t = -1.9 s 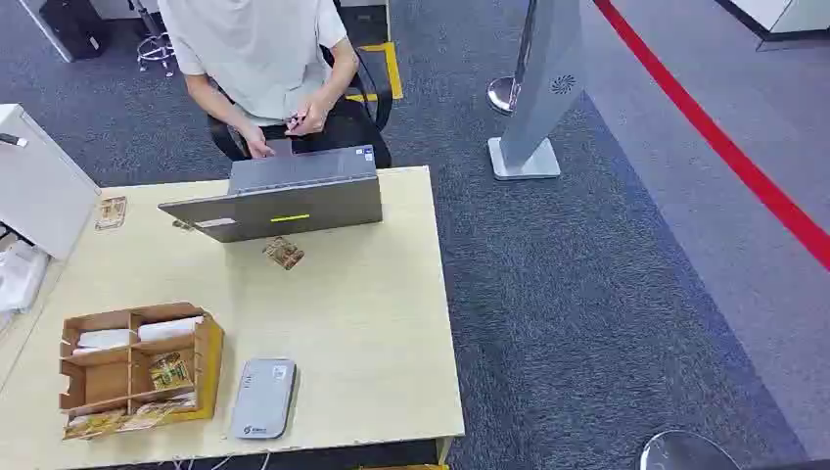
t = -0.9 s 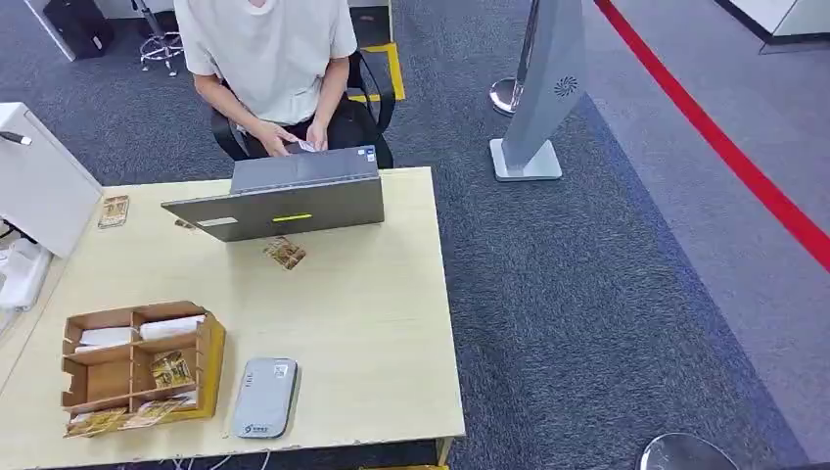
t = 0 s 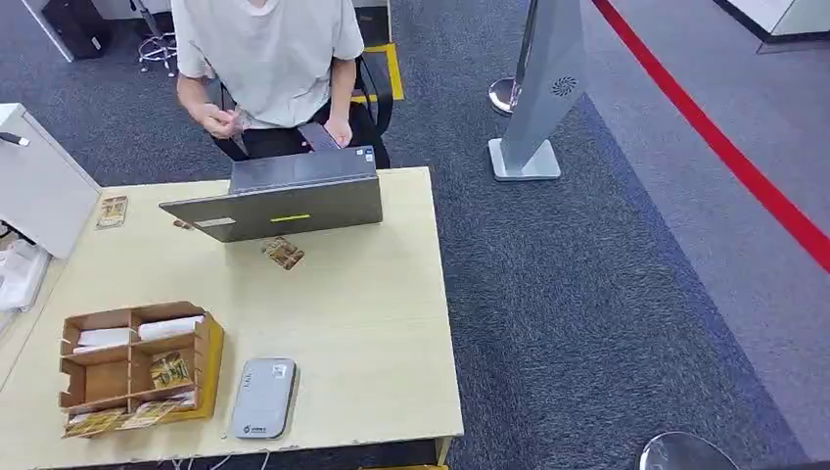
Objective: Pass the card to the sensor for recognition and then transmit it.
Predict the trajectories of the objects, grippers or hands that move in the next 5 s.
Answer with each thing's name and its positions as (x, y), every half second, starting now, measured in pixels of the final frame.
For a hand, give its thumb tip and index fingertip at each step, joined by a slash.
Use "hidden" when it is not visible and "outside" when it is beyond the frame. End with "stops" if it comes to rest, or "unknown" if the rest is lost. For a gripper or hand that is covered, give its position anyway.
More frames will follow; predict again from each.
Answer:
white ID card: (236, 122) (10, 223) (16, 224) (21, 224) (26, 216) (60, 234) (169, 291) (228, 330) (227, 347) (239, 372) (253, 386)
robot hand: outside outside outside (18, 239)/(5, 201) (13, 234)/(6, 208) (45, 251)/(44, 233) (151, 306)/(156, 288) (211, 343)/(217, 324) (216, 357)/(223, 339) (228, 379)/(236, 362) (238, 395)/(244, 379)
human hand on the left: (235, 117)/(239, 127) (13, 214)/(0, 210) (17, 213)/(1, 207) (22, 211)/(2, 204) (31, 189)/(24, 195) (182, 162)/(175, 172) (271, 156)/(259, 162) (270, 157)/(258, 163) (276, 154)/(264, 162) stops
human hand on the right: (327, 131)/(333, 147) (320, 139)/(326, 151) (319, 139)/(324, 150) (318, 139)/(323, 150) (318, 139)/(323, 149) (320, 135)/(324, 149) (324, 128)/(327, 146) (326, 120)/(329, 140) stops

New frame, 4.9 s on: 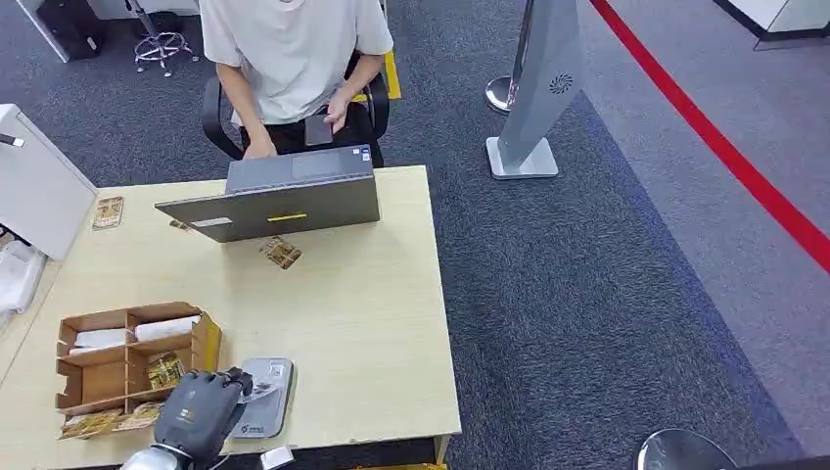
white ID card: (257, 389) (236, 374) (125, 264) (43, 183) (30, 157) (45, 154) hidden hidden (163, 212) stops
robot hand: (241, 399)/(248, 383) (226, 379)/(231, 364) (107, 276)/(110, 258) (22, 199)/(23, 179) (8, 172)/(9, 151) (59, 184)/(67, 141) (150, 223)/(170, 140) (207, 252)/(237, 178) (230, 316)/(263, 250) (232, 413)/(263, 346) (217, 434)/(242, 362)
human hand on the left: (276, 154)/(265, 162) (278, 154)/(265, 161) (265, 149)/(254, 160) (169, 159)/(149, 151) (43, 175)/(11, 142) (80, 171)/(60, 155) (145, 179)/(132, 178) (181, 196)/(165, 206) (162, 209)/(150, 224) stops

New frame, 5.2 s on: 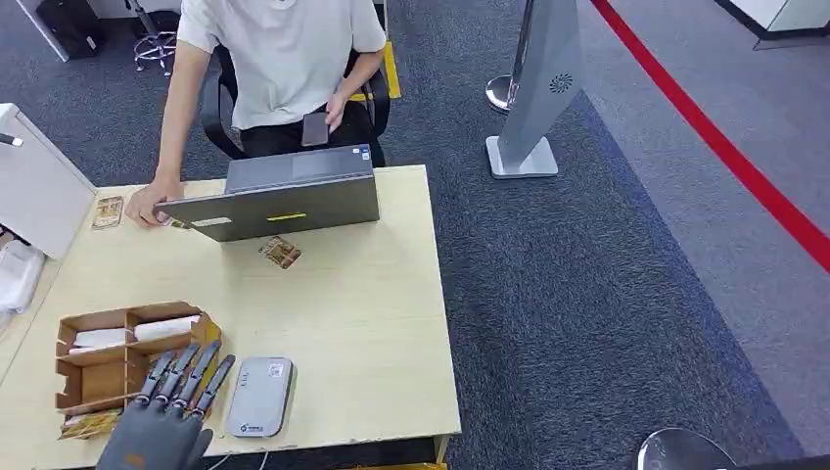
yellow printed card: hidden hidden (148, 414) (148, 414) (148, 414) (150, 412) (153, 406) (151, 403) (138, 361) (109, 256) (81, 150)
cardboard divider box: (137, 370) (137, 370) (137, 370) (137, 370) (137, 370) (137, 370) (137, 369) (137, 367) (139, 362) (143, 349) (147, 335)
robot hand: (209, 432)/(231, 358) (175, 431)/(189, 351) (167, 432)/(177, 352) (165, 432)/(174, 352) (162, 431)/(169, 352) (158, 423)/(162, 365) (153, 409)/(155, 387) (153, 407)/(155, 389) (141, 367)/(144, 346) (111, 264)/(112, 238) (81, 162)/(79, 131)
human hand on the left: (162, 210)/(156, 223) (163, 209)/(157, 222) (165, 207)/(158, 220) (165, 206)/(158, 219) (165, 206)/(159, 219) (167, 208)/(162, 220) (173, 212)/(167, 224) (178, 216)/(170, 229) (164, 205)/(155, 213) (126, 173)/(113, 172) (88, 141)/(72, 130)

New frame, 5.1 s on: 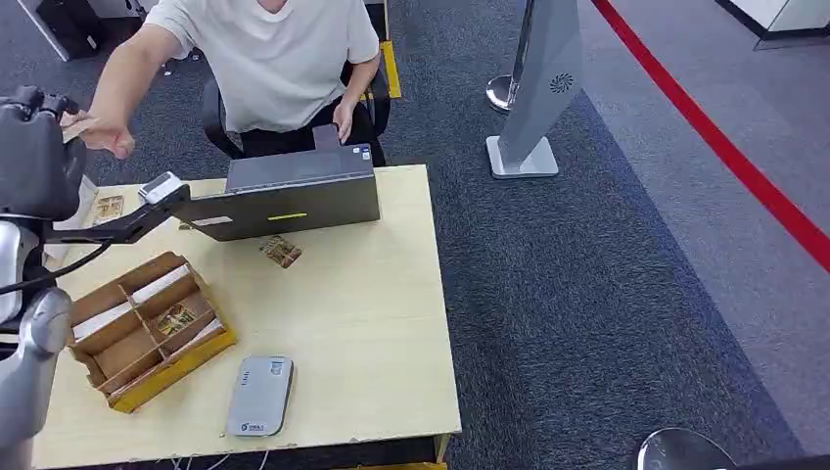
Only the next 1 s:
yellow printed card: (75, 129) (112, 198) (157, 221)
robot hand: (75, 142)/(73, 109) (86, 162)/(53, 53) outside
human hand on the left: (80, 135)/(64, 122) (95, 190)/(72, 194) (137, 267)/(97, 301)

